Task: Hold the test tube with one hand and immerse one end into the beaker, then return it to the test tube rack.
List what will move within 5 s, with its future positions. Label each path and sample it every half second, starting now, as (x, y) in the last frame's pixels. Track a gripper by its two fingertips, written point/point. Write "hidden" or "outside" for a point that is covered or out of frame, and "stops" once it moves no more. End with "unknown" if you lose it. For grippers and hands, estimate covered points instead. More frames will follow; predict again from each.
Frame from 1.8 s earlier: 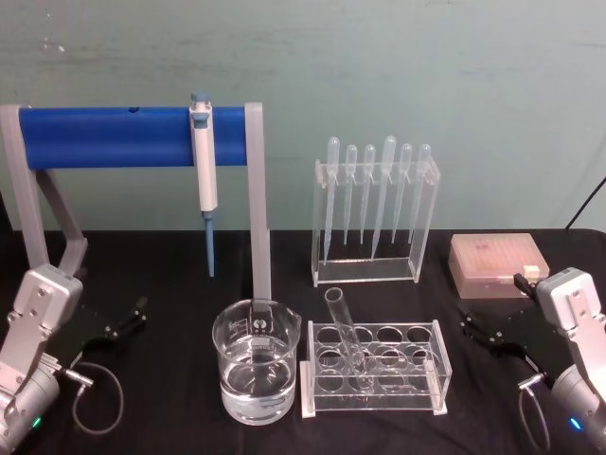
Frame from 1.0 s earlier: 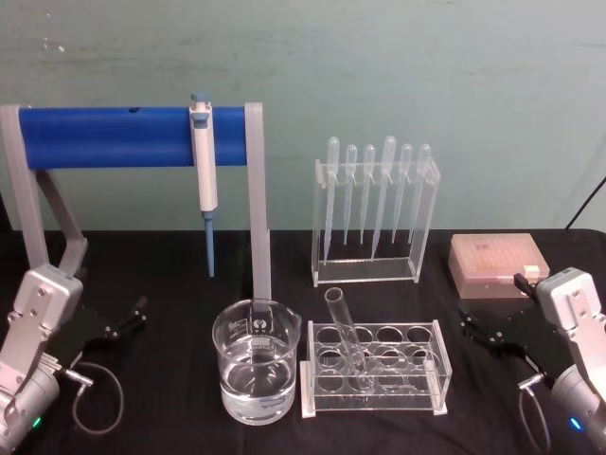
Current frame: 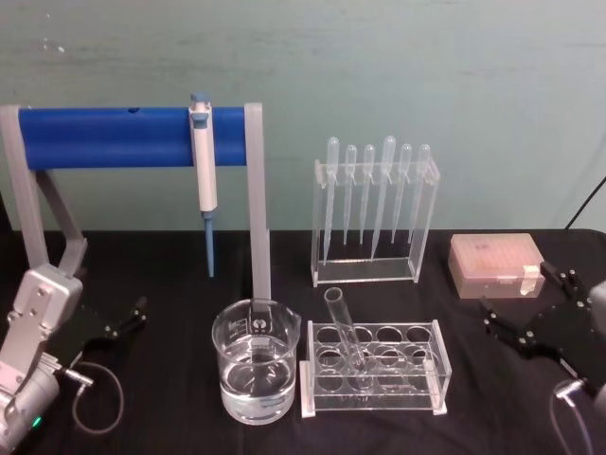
glass test tube: (349, 342) (349, 342) (349, 342) (349, 342) (350, 340) (362, 312) (383, 265) (345, 246) (289, 248) (272, 251) (273, 251)
robot's right gripper: (485, 303)/(542, 269) (409, 378)/(445, 319) (347, 354)/(381, 297) (320, 340)/(351, 290) (325, 330)/(341, 303) (340, 302)/(349, 290) (380, 235)/(391, 225) (344, 215)/(355, 204) (265, 225)/(277, 213) (257, 228)/(269, 215) (258, 228)/(270, 215)

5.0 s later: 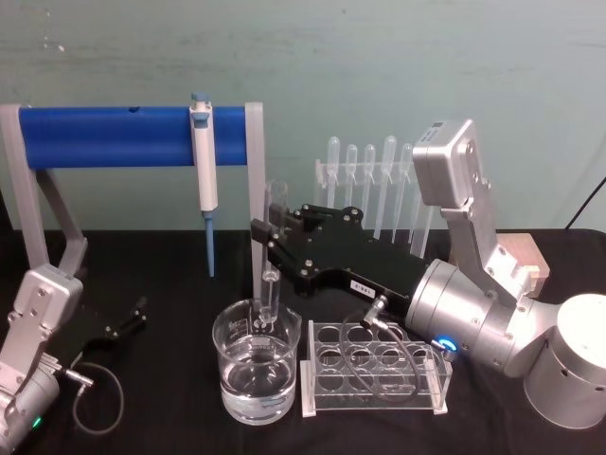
glass test tube: (273, 251) (264, 264) (258, 278) (257, 296) (254, 313) (257, 322) stops
robot's right gripper: (258, 228)/(270, 215) (252, 234)/(264, 222) (244, 256)/(255, 243) (243, 275)/(254, 263) (238, 294)/(249, 282) (243, 303)/(254, 292) stops

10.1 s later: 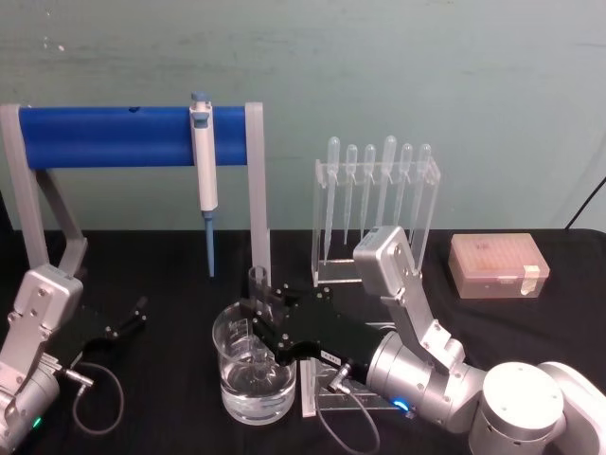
glass test tube: (259, 324) (259, 324) (259, 324) (259, 324) (259, 324) (259, 324) (259, 324) (259, 324) (262, 313) (299, 296) (335, 280)
robot's right gripper: (246, 305)/(256, 294) (246, 305)/(256, 294) (246, 305)/(256, 294) (246, 305)/(256, 294) (246, 305)/(256, 294) (246, 305)/(256, 294) (246, 305)/(256, 294) (246, 305)/(256, 294) (249, 294)/(259, 282) (251, 228)/(263, 216) (334, 201)/(346, 190)

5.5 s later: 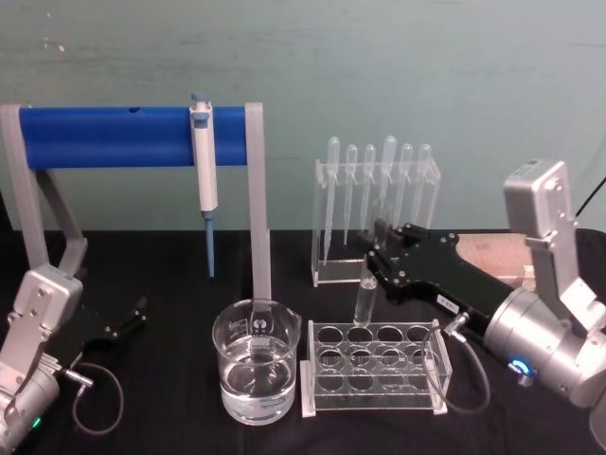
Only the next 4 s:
glass test tube: (371, 264) (367, 269) (362, 275) (360, 293) (360, 306) (358, 307) (355, 305) stops
robot's right gripper: (363, 239)/(375, 229) (358, 245)/(370, 237) (352, 248)/(364, 240) (350, 267)/(362, 259) (350, 286)/(362, 278) (342, 288)/(366, 270) (378, 243)/(430, 212) (459, 276)/(520, 254) (475, 307)/(535, 285)

